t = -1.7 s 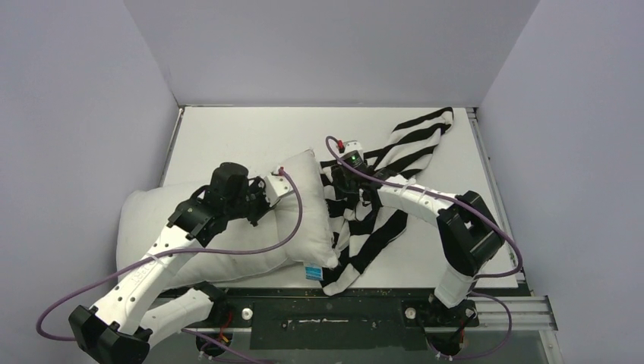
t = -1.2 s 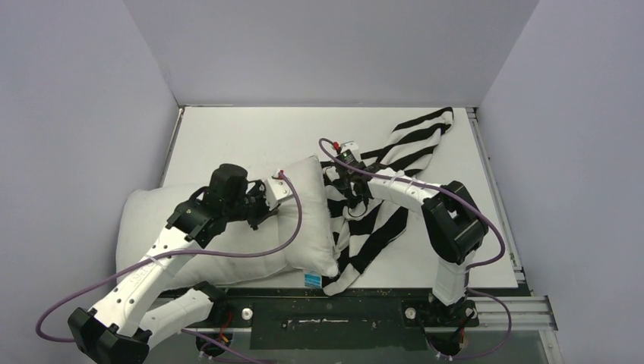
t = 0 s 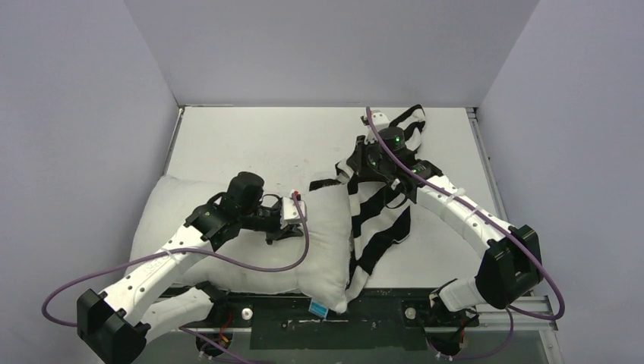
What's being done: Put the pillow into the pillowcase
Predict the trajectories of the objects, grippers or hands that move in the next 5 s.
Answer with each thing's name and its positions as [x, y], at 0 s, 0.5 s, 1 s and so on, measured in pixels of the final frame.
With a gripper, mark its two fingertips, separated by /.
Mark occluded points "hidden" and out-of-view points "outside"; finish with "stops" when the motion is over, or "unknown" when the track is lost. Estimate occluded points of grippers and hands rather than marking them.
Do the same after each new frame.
white pillow: [245, 239] [249, 231] [251, 223] [250, 215] [249, 213] stops
black and white striped pillowcase: [376, 197] [375, 190] [368, 179] [365, 181] [365, 184] [365, 184] [365, 183] [365, 176] [366, 174] [366, 174] [368, 180]
robot's left gripper: [303, 230]/[303, 233] [306, 215]/[306, 218] [303, 186]/[304, 188] [300, 179]/[301, 181] [294, 169]/[295, 170] [295, 169]/[296, 171] [295, 169]/[296, 170] [291, 166]/[292, 167] [292, 161]/[294, 162] [295, 160]/[297, 160] [303, 173]/[305, 174]
robot's right gripper: [348, 162]/[350, 162] [339, 167]/[341, 167] [334, 166]/[335, 165] [328, 157]/[332, 156] [360, 183]/[368, 182] [355, 208]/[367, 206] [348, 210]/[362, 208] [350, 192]/[352, 191] [341, 202]/[342, 201] [333, 207]/[334, 206] [331, 211]/[341, 209]

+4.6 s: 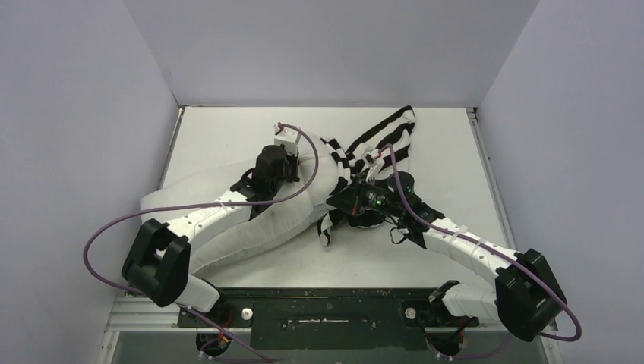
white pillow: [245, 208] [245, 213] [246, 214] [247, 214] [247, 214] [251, 214] [257, 216] [256, 211] stops
robot's left gripper: [296, 160]/[298, 161] [303, 175]/[305, 176] [305, 178]/[307, 179] [307, 179]/[308, 180] [308, 179]/[309, 180] [312, 181]/[314, 182] [326, 183]/[327, 185] [313, 165]/[315, 165] [307, 159]/[309, 159] stops
robot's right gripper: [326, 201]/[327, 201] [337, 193]/[349, 191] [347, 163]/[363, 160] [336, 168]/[350, 165] [334, 157]/[336, 157] [326, 139]/[328, 139] [312, 142]/[314, 141] [306, 154]/[307, 154] [322, 160]/[336, 161] [355, 184]/[368, 184] [355, 195]/[357, 195]

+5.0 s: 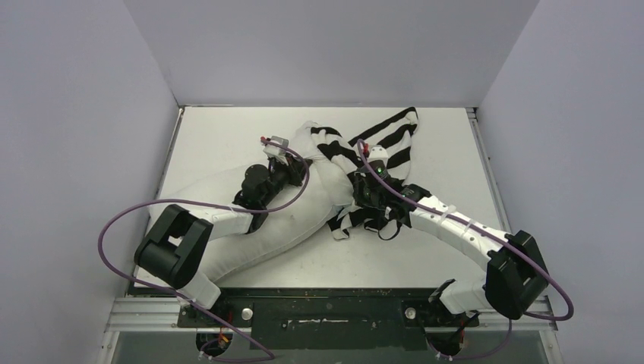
black and white striped pillowcase: [367, 174] [367, 173] [368, 172] [368, 173] [368, 173] [368, 173] [367, 169] [364, 161] stops
robot's left gripper: [309, 158]/[310, 158] [308, 154]/[310, 154] [308, 155]/[312, 155] [301, 144]/[320, 153] [312, 167]/[319, 171] [315, 167]/[316, 167] [312, 160]/[313, 161] [313, 149]/[314, 149] [313, 150]/[314, 150] [316, 142]/[317, 142] [317, 139]/[318, 139]
robot's right gripper: [355, 195]/[358, 195] [345, 194]/[347, 194] [327, 206]/[335, 204] [349, 172]/[361, 170] [343, 152]/[358, 150] [329, 154]/[332, 153] [316, 151]/[318, 151] [312, 140]/[314, 141] [347, 164]/[368, 167] [352, 209]/[364, 211] [346, 208]/[361, 213]

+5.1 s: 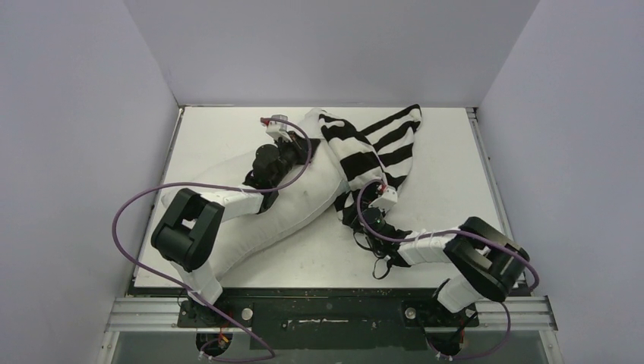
white pillow: [258, 196] [257, 196] [256, 198] [256, 202] [256, 202] [256, 202] [256, 203] [255, 205] [252, 208] stops
black and white striped pillowcase: [369, 162] [370, 165] [370, 172] [370, 182] [371, 183] [372, 183] [370, 181] [365, 176] [359, 170] stops
robot's left gripper: [317, 138]/[318, 138] [309, 129]/[310, 129] [309, 152]/[311, 152] [296, 151]/[314, 156] [291, 138]/[312, 145] [309, 159]/[310, 159] [307, 159]/[308, 160] [306, 153]/[307, 154] [299, 150]/[303, 150] [252, 135]/[276, 143] [289, 146]/[302, 165]
robot's right gripper: [345, 210]/[358, 214] [321, 211]/[323, 211] [306, 233]/[309, 232] [328, 197]/[345, 195] [350, 130]/[372, 131] [328, 142]/[347, 140] [330, 140]/[332, 139] [294, 137]/[296, 136] [297, 139]/[299, 139] [305, 137]/[307, 137] [305, 137]/[307, 137]

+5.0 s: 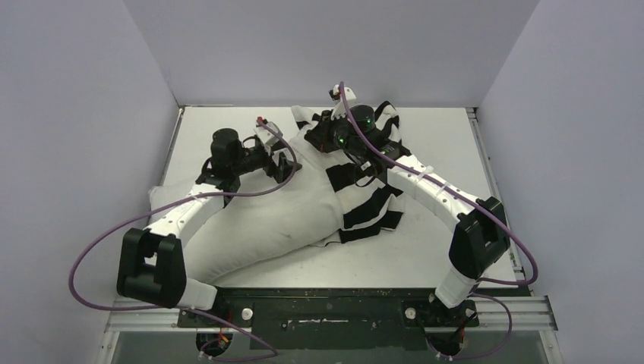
white pillow: [252, 209] [255, 211] [258, 214] [258, 214] [258, 214] [258, 214] [258, 214] [257, 213] [257, 212] [257, 211] [312, 202]
black and white striped pillowcase: [360, 173] [359, 171] [357, 169] [359, 171] [360, 171] [360, 171] [360, 171] [357, 167] [353, 163] [352, 157] [335, 141]
robot's left gripper: [287, 144]/[301, 164] [314, 163]/[315, 164] [313, 157]/[314, 159] [296, 151]/[309, 158] [247, 118]/[263, 131] [272, 107]/[282, 129] [298, 127]/[298, 129] [280, 119]/[281, 120] [273, 117]/[274, 118] [269, 119]/[270, 120] [261, 117]/[262, 117]
robot's right gripper: [305, 137]/[307, 137] [303, 129]/[304, 129] [281, 142]/[282, 141] [290, 148]/[292, 147] [299, 144]/[301, 143] [301, 146]/[303, 145] [298, 150]/[301, 149] [298, 152]/[315, 146] [281, 174]/[304, 154] [295, 173]/[301, 171] [336, 122]/[338, 122]

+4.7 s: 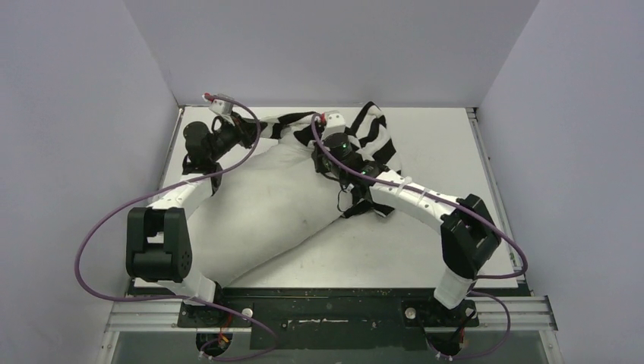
white pillow: [258, 210] [350, 196] [386, 196] [387, 198] [387, 198] [382, 196] [374, 193] [370, 193] [369, 195] [371, 194] [365, 201]
black and white striped pillowcase: [351, 155] [324, 131] [307, 138] [305, 144] [302, 145] [300, 144] [298, 142] [294, 141] [289, 142] [293, 143] [286, 151]
robot's left gripper: [264, 121]/[266, 122] [267, 125]/[269, 125] [283, 196]/[288, 195] [271, 176]/[287, 177] [257, 204]/[274, 201] [269, 199]/[271, 198] [271, 192]/[273, 191] [281, 207]/[282, 207] [282, 215]/[289, 213] [270, 181]/[289, 182] [271, 142]/[290, 143]
robot's right gripper: [315, 155]/[317, 154] [344, 113]/[345, 113] [330, 151]/[336, 149] [341, 138]/[365, 127] [308, 182]/[328, 155] [294, 191]/[308, 165] [298, 140]/[300, 139] [292, 145]/[294, 144] [281, 149]/[308, 143] [334, 113]/[361, 104] [338, 139]/[343, 136]

